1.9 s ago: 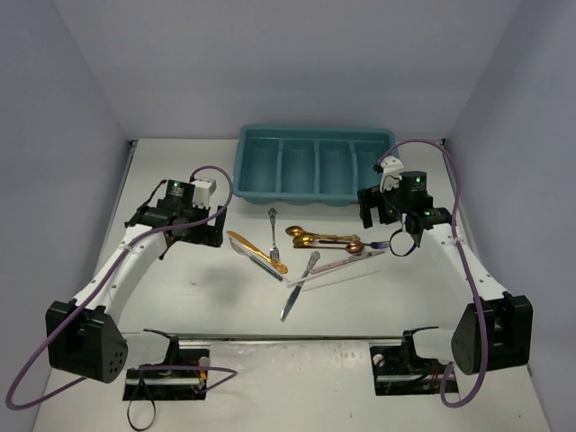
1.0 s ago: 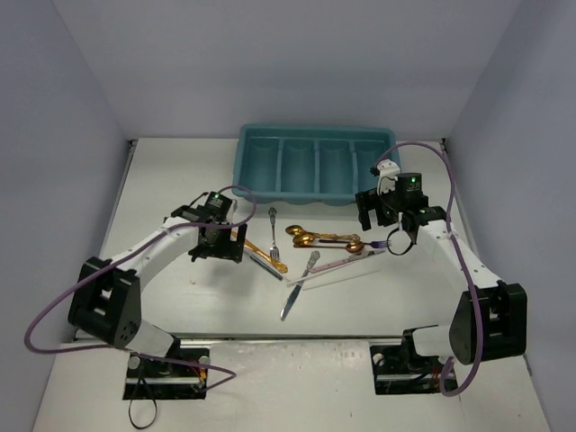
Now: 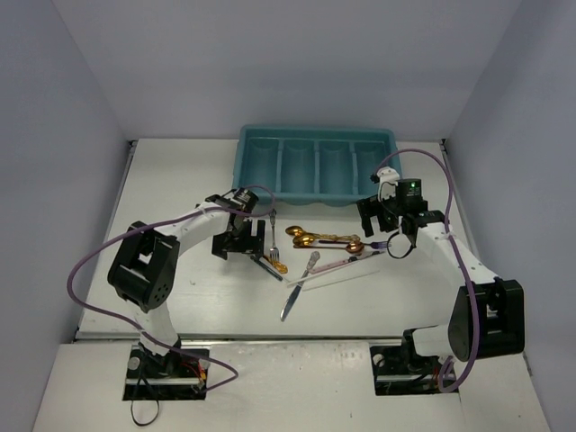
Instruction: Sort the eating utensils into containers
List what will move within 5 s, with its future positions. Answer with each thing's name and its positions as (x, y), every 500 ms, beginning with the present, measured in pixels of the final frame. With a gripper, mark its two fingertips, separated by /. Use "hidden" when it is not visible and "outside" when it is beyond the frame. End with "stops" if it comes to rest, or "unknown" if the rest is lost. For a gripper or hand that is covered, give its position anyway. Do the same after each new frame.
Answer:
fork with dark green handle: (256, 260) (254, 261) (250, 261) (248, 261) (248, 261) (240, 265) (216, 267) (195, 236) (207, 152) (244, 138) (259, 151)
robot's left gripper: (226, 258)/(257, 258) (222, 257)/(249, 255) (207, 257)/(231, 254) (219, 248)/(243, 246) (229, 258)/(251, 256) (226, 267)/(242, 264) (211, 264)/(218, 262) (193, 242)/(195, 242) (202, 145)/(204, 145) (255, 125)/(257, 125) (262, 140)/(264, 140)

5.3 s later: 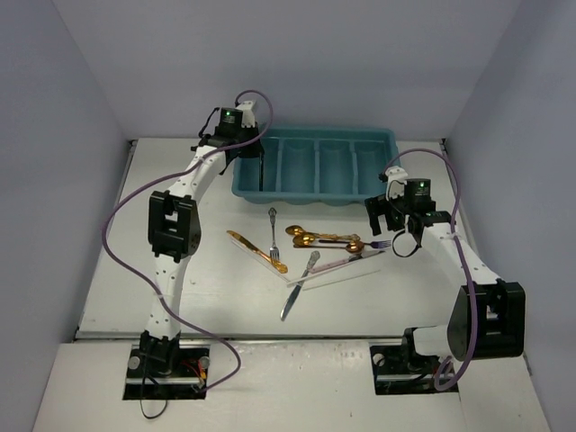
ornate silver fork: (274, 236) (274, 236) (274, 236) (274, 236) hidden hidden hidden hidden hidden hidden (261, 159)
robot's left gripper: (262, 153)/(264, 153) (255, 156)/(267, 155) (250, 138)/(258, 154) (260, 230)/(247, 242) (272, 243)/(259, 250) (273, 239)/(260, 244) (272, 242)/(264, 245) (272, 244)/(269, 245) (271, 254)/(268, 255) (294, 216)/(292, 219) (259, 152)/(261, 153)
robot's right gripper: (371, 224)/(401, 213) (371, 222)/(401, 212) (372, 218)/(403, 207) (375, 217)/(406, 207) (382, 216)/(414, 209) stops

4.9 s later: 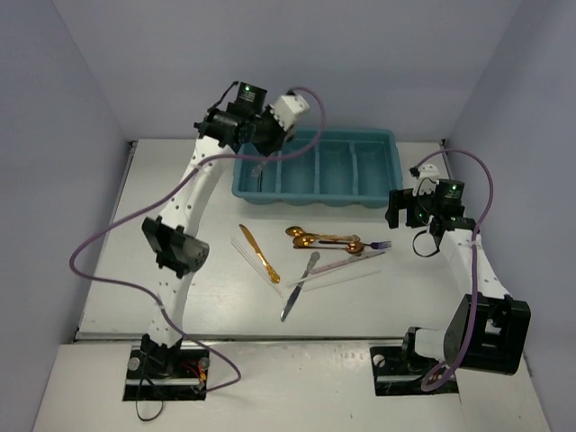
ornate silver fork: (271, 154) (259, 158) (263, 158) (264, 172) stops
robot's left gripper: (278, 147)/(280, 149) (260, 153)/(263, 153) (259, 151)/(262, 151) (255, 155)/(273, 155) (251, 136)/(270, 137) (244, 145)/(264, 146) (239, 144)/(259, 144) (231, 152)/(252, 152) (230, 154)/(251, 156) (233, 157)/(253, 159) (235, 161)/(255, 163)
robot's right gripper: (386, 214)/(417, 209) (388, 215)/(419, 206) (389, 220)/(417, 206) (379, 233)/(394, 215) (369, 243)/(376, 231) (365, 245)/(368, 234) (362, 242)/(363, 238) (360, 231)/(360, 229) (361, 239)/(360, 227) (366, 244)/(365, 231) (365, 242)/(364, 239)

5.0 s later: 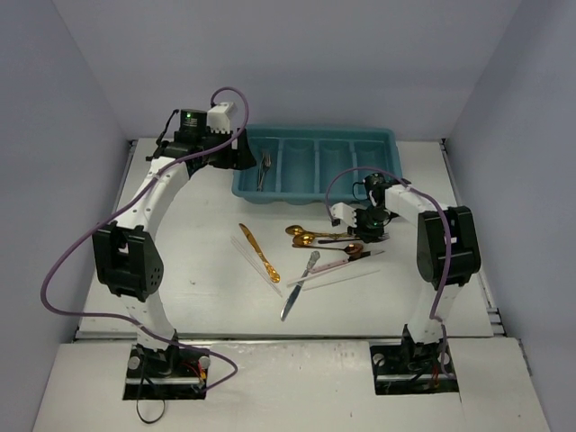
iridescent purple fork: (354, 239) (354, 239) (348, 220) (328, 218) (317, 226) (303, 216) (270, 193) (244, 160) (243, 164) (258, 169) (258, 168)
robot's left gripper: (235, 161)/(255, 163) (235, 161)/(254, 163) (238, 157)/(256, 158) (288, 207)/(302, 210) (298, 237)/(308, 239) (301, 242)/(302, 242) (268, 213)/(270, 213) (239, 168)/(242, 167) (242, 177)/(244, 177) (244, 174)/(261, 171) (199, 127)/(225, 123)
robot's right gripper: (365, 243)/(364, 238) (364, 241)/(363, 239) (365, 208)/(365, 206) (334, 216)/(333, 213) (329, 218)/(328, 216) (333, 228)/(318, 200) (344, 215)/(343, 176) (346, 223)/(359, 189) (341, 222)/(359, 193) (331, 224)/(351, 201) (284, 235)/(298, 221)

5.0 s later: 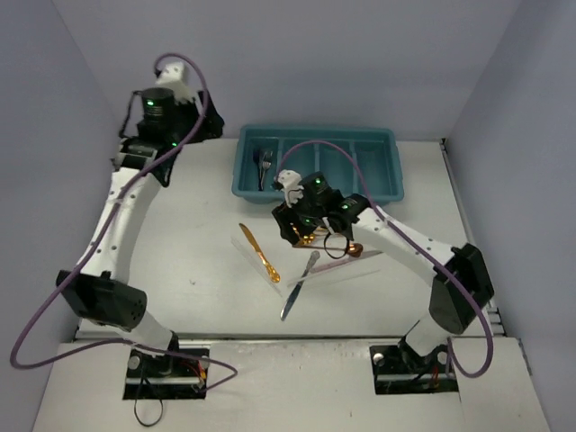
white chopstick: (325, 272) (325, 272) (325, 272) (325, 272) (325, 272) (325, 272) (325, 272) (326, 274) (331, 284) stops
robot's left gripper: (199, 127)/(224, 123) (142, 174)/(168, 163) (143, 186)/(167, 174) (136, 196)/(158, 182) (133, 200)/(154, 185) (133, 203)/(154, 188) (134, 204)/(154, 189) (135, 205)/(155, 189) (134, 205)/(155, 188) (134, 209)/(156, 192) (135, 215)/(156, 198)
robot's right gripper: (283, 235)/(297, 222) (269, 255)/(280, 246) (262, 256)/(271, 250) (262, 261)/(268, 256) (267, 265)/(271, 261) (268, 263)/(270, 261) (271, 266)/(274, 264) (269, 262)/(270, 259) (268, 266)/(280, 251) (270, 272)/(276, 264) (270, 274)/(274, 269)

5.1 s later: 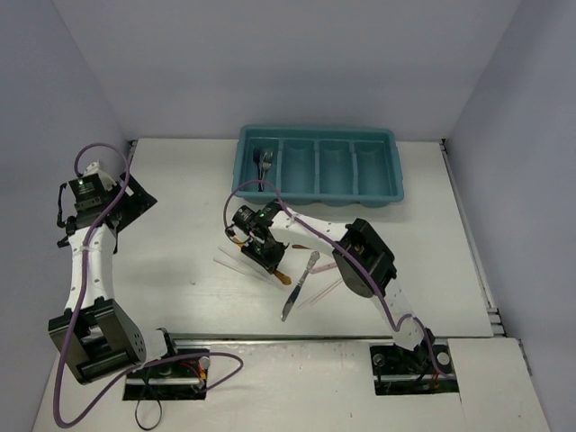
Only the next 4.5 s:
gold knife: (262, 261) (266, 262) (275, 264) (275, 264) (275, 264) (276, 263) (278, 260) (278, 260) (279, 260) (270, 269)
ornate silver knife: (300, 286) (303, 287) (310, 289) stops
robot's right gripper: (271, 274)/(275, 269) (277, 276)/(281, 271) (292, 280)/(298, 271) (300, 282)/(306, 273) (292, 280)/(298, 268) (274, 271)/(279, 263) (280, 267)/(283, 261) (283, 270)/(285, 266) (282, 268)/(285, 265) (273, 277)/(275, 274)

